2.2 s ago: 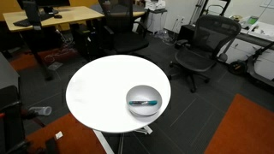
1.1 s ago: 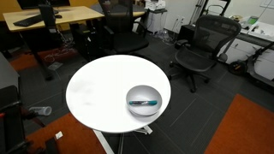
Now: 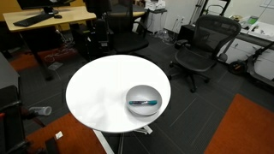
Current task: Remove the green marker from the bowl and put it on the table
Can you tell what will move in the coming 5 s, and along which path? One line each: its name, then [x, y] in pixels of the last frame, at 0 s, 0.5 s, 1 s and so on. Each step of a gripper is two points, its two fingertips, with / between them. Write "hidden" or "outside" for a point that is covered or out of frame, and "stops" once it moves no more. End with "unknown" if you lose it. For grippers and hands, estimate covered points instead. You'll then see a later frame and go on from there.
green marker: [143, 103] [143, 103] [143, 103] [143, 103] [143, 103] [143, 103] [143, 103] [143, 103] [143, 103] [144, 103] [146, 96]
gripper: [107, 51]/[107, 42] [123, 67]/[123, 55] [131, 84]/[131, 70] [137, 95]/[138, 80] [142, 101]/[143, 86] [144, 106]/[144, 91] [143, 108]/[142, 94] [143, 110]/[142, 96] [143, 109]/[142, 100] [144, 106]/[143, 103] [147, 99]/[146, 96]

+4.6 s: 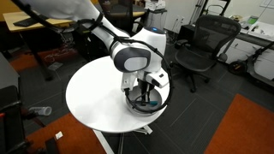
green marker: [144, 103] [146, 94] [145, 78] [124, 67] [104, 63] [98, 64] [92, 65] [88, 69] [88, 76] [89, 80] [89, 79]
gripper: [144, 105]/[144, 103] [148, 96]/[147, 94] [146, 81]/[145, 78] [126, 70]/[125, 67] [106, 66]/[105, 64] [94, 64]/[93, 62] [91, 65]/[90, 63] [90, 70]/[89, 68] [89, 77]/[88, 75] [94, 79]/[92, 72] [101, 77]/[97, 67]

